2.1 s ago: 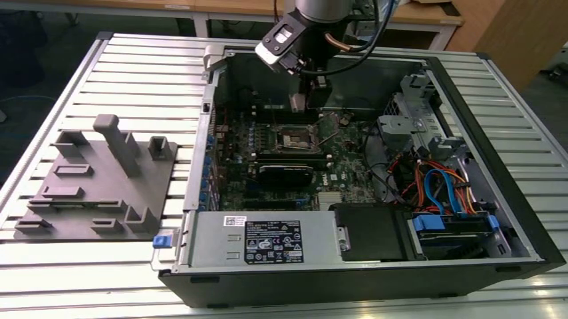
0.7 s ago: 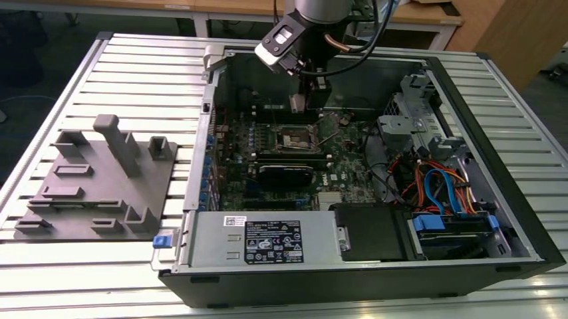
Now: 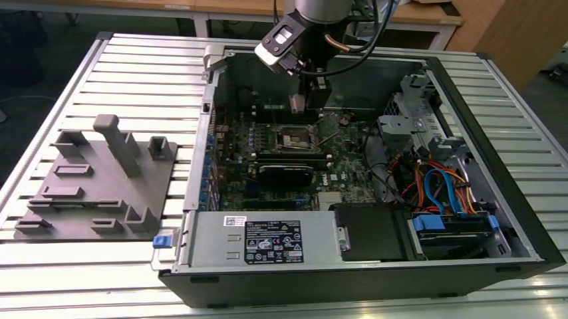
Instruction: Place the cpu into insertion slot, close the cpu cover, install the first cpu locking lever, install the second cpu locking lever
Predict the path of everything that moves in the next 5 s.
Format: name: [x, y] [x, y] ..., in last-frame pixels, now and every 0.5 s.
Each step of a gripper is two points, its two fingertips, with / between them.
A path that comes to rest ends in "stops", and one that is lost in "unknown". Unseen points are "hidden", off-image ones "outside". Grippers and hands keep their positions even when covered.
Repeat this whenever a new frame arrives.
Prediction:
silver square CPU: [298, 103] [298, 104] [297, 106] [296, 109] [296, 112] [296, 114] [296, 117] [295, 119] [294, 123] [292, 127] [291, 130]
gripper: [306, 121]/[302, 104] [306, 121]/[302, 104] [306, 123]/[302, 106] [305, 126]/[302, 109] [304, 129]/[301, 112] [304, 133]/[300, 116] [305, 135]/[301, 118] [303, 138]/[300, 121] [301, 141]/[298, 124] [300, 144]/[297, 127] [298, 147]/[296, 130]

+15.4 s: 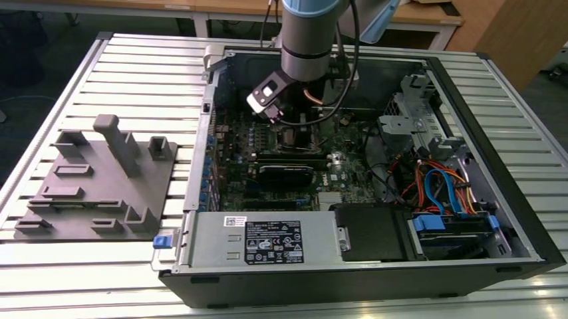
gripper: [296, 155]/[295, 135] [297, 153]/[295, 133] [297, 150]/[295, 131] [297, 149]/[296, 131] [296, 146]/[296, 135] [296, 142]/[296, 139] stops

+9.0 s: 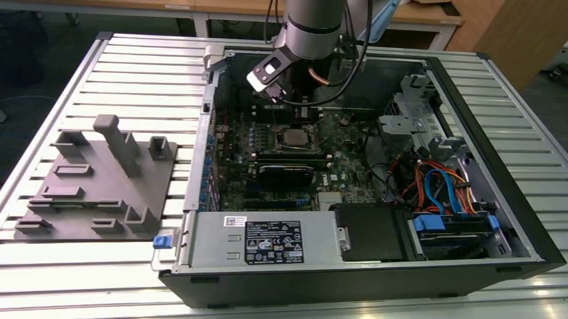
gripper: [294, 133]/[294, 133] [294, 133]/[294, 133] [294, 131]/[294, 131] [295, 128]/[295, 128] [295, 125]/[295, 125] [296, 122]/[296, 122] [296, 119]/[296, 119] [296, 119]/[296, 118] [298, 119]/[297, 118] [301, 119]/[301, 118] [306, 119]/[306, 118]

